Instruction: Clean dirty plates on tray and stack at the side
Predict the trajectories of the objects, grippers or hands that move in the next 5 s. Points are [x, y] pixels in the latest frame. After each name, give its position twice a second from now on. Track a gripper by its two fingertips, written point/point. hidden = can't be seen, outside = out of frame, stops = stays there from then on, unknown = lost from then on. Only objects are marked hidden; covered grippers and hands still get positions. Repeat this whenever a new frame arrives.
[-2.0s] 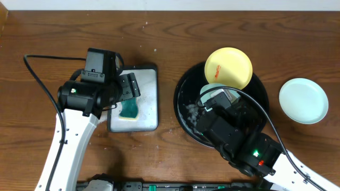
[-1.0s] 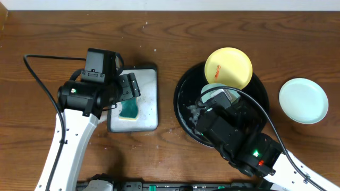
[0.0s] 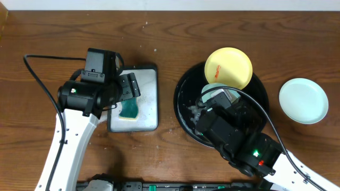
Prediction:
pale green plate: [223, 100] [222, 99] [227, 95] [293, 92] [300, 92] [304, 100] stops
yellow plate: [228, 70] [228, 70] [228, 70] [228, 70] [228, 70] [228, 70] [228, 70] [227, 75] [225, 91] [215, 108] [214, 110]
robot's right gripper: [240, 99]/[240, 99] [239, 95]/[239, 95] [252, 90]/[252, 90] [318, 106]/[318, 106] [317, 98]/[321, 106] [267, 77]/[278, 80] [244, 68]/[258, 68] [246, 75]/[246, 75] [252, 95]/[252, 95] [234, 117]/[241, 120] [236, 96]/[246, 95]

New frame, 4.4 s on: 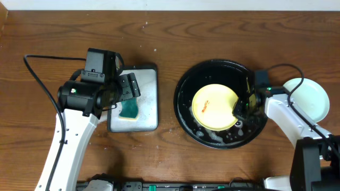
yellow plate: [216, 107] [214, 110] [214, 111] [214, 111] [214, 111] [213, 111] [213, 111] [212, 111] [212, 112] [212, 112] [209, 111]
green and yellow sponge: [129, 106] [129, 106] [129, 106] [129, 106] [131, 108] [139, 104] [153, 100] [166, 95] [201, 109] [202, 112] [201, 105]
robot's left gripper: [113, 90]/[136, 85] [113, 90]/[136, 85] [114, 95]/[136, 90] [128, 105]/[134, 104] [122, 106]/[139, 103] [132, 109]/[133, 109] [132, 100]/[133, 100] [168, 92]/[170, 93] [206, 107]/[208, 107] [197, 112]/[199, 112] [202, 105]/[203, 105]
robot's right gripper: [237, 116]/[239, 118] [235, 95]/[246, 95] [233, 107]/[242, 106] [232, 108]/[242, 108] [232, 110]/[242, 110] [235, 113]/[244, 114] [230, 109]/[239, 110] [234, 114]/[234, 114] [234, 113]/[234, 113] [234, 114]/[234, 114] [232, 115]/[232, 115]

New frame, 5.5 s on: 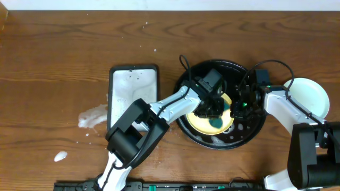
yellow plate: [210, 111] [209, 111] [209, 110] [209, 110] [209, 110] [210, 111] [224, 111] [225, 105] [230, 100] [232, 96] [232, 94]
green and yellow sponge: [218, 115] [198, 108] [206, 109] [220, 114] [209, 103] [200, 90] [140, 102] [141, 99] stops
robot's left gripper: [219, 117]/[221, 117] [191, 110]/[193, 110] [205, 99]/[207, 99] [221, 115]/[222, 115] [190, 106]/[192, 106] [181, 92]/[183, 93] [134, 87]/[142, 86] [127, 91]/[139, 89] [111, 94]/[136, 89] stops
robot's right gripper: [232, 115]/[232, 115] [232, 115]/[232, 115] [231, 115]/[231, 115] [231, 115]/[231, 115] [231, 115]/[231, 115] [233, 115]/[233, 115] [247, 110]/[247, 110] [249, 98]/[249, 98] [246, 96]/[246, 96] [249, 94]/[249, 94] [248, 93]/[248, 93]

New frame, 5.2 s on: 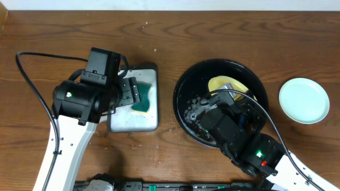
yellow plate: [232, 93] [228, 88] [226, 83] [228, 82] [229, 83] [242, 87] [277, 90] [308, 93] [304, 99] stops
robot's right gripper: [248, 93]/[248, 93] [245, 88]/[245, 88] [245, 85]/[245, 85] [247, 85]/[247, 85] [246, 86]/[246, 86] [249, 92]/[249, 92] [292, 94]/[292, 94] [324, 114]/[325, 115] [295, 71]/[304, 80] [228, 111]/[248, 95] [234, 116]/[261, 96]

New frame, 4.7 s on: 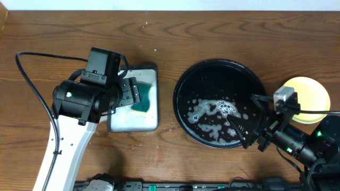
robot's left gripper: [110, 95]/[136, 90] [110, 95]/[136, 90] [110, 95]/[136, 90] [110, 95]/[136, 90] [110, 95]/[136, 90] [93, 82]/[120, 76] [79, 96]/[105, 92] [90, 103]/[113, 102] [97, 108]/[119, 106] stops
robot's right gripper: [228, 116]/[250, 98] [240, 125]/[272, 107] [233, 122]/[260, 109] [230, 118]/[257, 105] stops

